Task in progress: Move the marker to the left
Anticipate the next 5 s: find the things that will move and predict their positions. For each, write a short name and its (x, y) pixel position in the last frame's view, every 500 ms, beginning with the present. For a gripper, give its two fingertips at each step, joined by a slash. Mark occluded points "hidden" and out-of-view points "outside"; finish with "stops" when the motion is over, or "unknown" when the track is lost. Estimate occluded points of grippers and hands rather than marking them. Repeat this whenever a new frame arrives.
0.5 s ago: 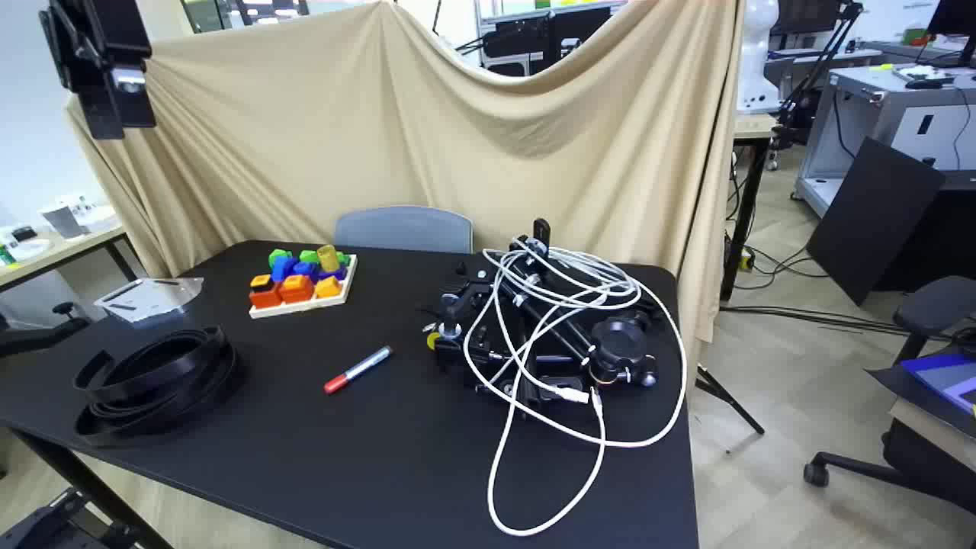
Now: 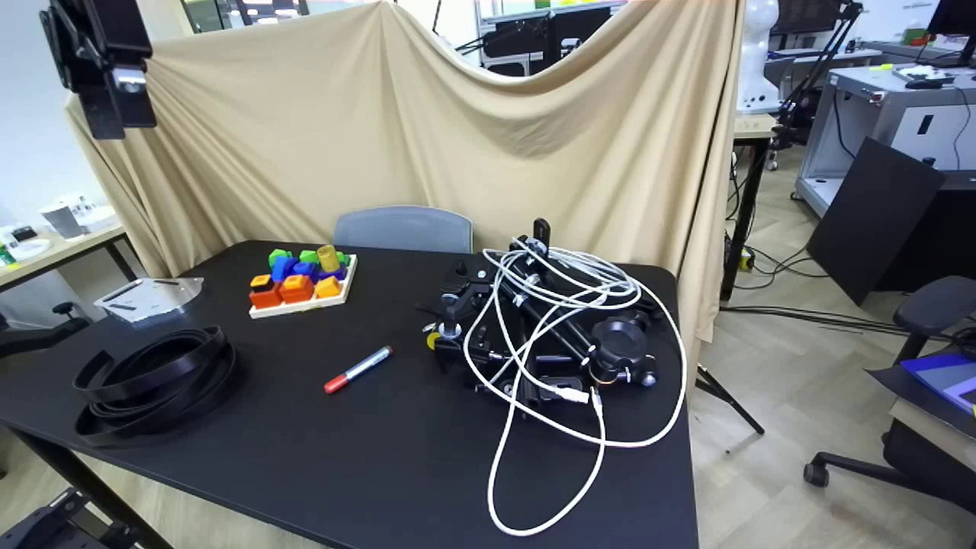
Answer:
black two-finger gripper: (140, 125)/(108, 136) (198, 162)/(168, 162) (256, 199)/(227, 189) (304, 235)/(276, 216) (312, 265)/(285, 242) (320, 295)/(294, 269) (329, 327)/(304, 296) (340, 360)/(317, 326) (350, 381)/(329, 346) (355, 384)/(334, 350) (355, 382)/(343, 363)

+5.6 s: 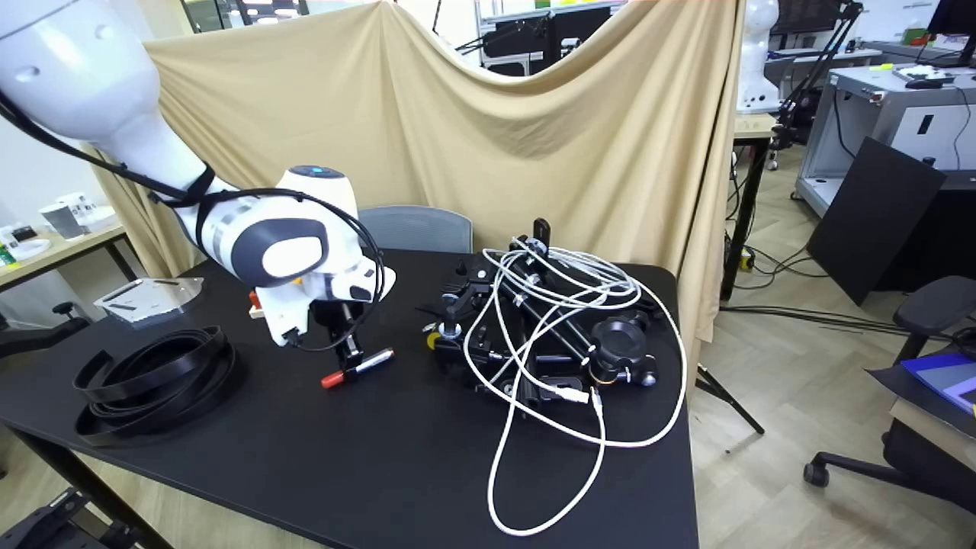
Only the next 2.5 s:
grey marker with red cap: (357, 368) (343, 336) (323, 322) (313, 333) (322, 338) (329, 340)
black two-finger gripper: (352, 377)/(348, 368) (339, 342)/(335, 335) (320, 329)/(315, 322) (311, 340)/(306, 333) (323, 346)/(311, 332) (332, 348)/(316, 329)

